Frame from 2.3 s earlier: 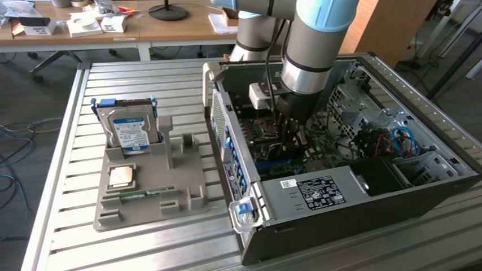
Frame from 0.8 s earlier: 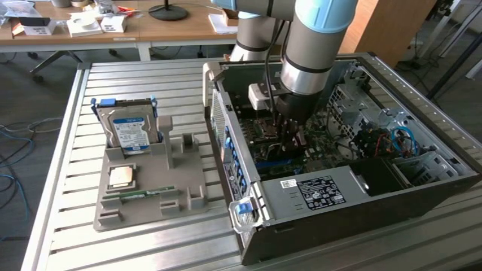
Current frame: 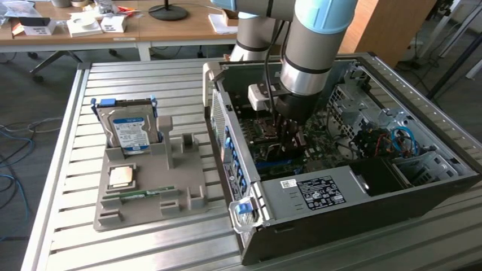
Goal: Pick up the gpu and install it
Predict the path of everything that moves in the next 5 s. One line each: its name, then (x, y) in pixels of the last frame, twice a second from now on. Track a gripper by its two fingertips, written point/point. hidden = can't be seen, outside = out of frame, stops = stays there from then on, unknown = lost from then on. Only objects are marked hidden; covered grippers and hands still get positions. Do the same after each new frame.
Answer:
gripper: (280, 146)/(282, 152) (280, 146)/(282, 152) (279, 146)/(282, 152) (279, 146)/(282, 152) (279, 146)/(282, 152) (279, 146)/(282, 152) (279, 145)/(282, 153) (278, 144)/(283, 154) (279, 143)/(284, 153) (280, 140)/(284, 151) (281, 136)/(286, 146)

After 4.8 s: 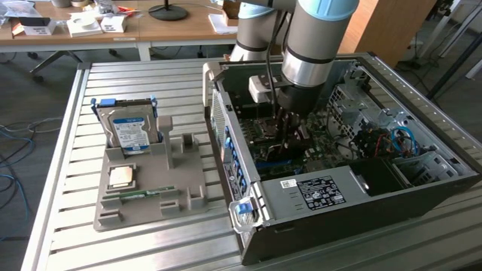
gripper: (280, 138)/(285, 148) (282, 133)/(287, 144) (283, 129)/(288, 140) (284, 126)/(290, 136) (285, 123)/(290, 134) (285, 122)/(291, 133) (285, 122)/(291, 133) (285, 122)/(291, 133) (286, 125)/(289, 131) stops

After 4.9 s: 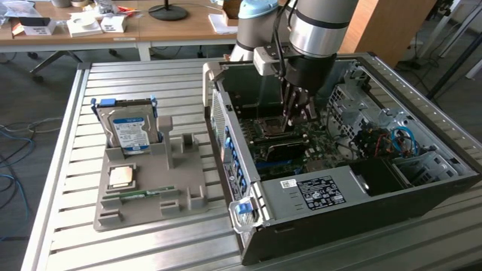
gripper: (288, 128)/(288, 128) (288, 128)/(288, 128) (288, 128)/(288, 128) (288, 128)/(288, 128) (287, 130)/(287, 130) (286, 132)/(286, 133) (286, 133)/(286, 134) (284, 133)/(284, 133) (283, 133)/(283, 133) stops

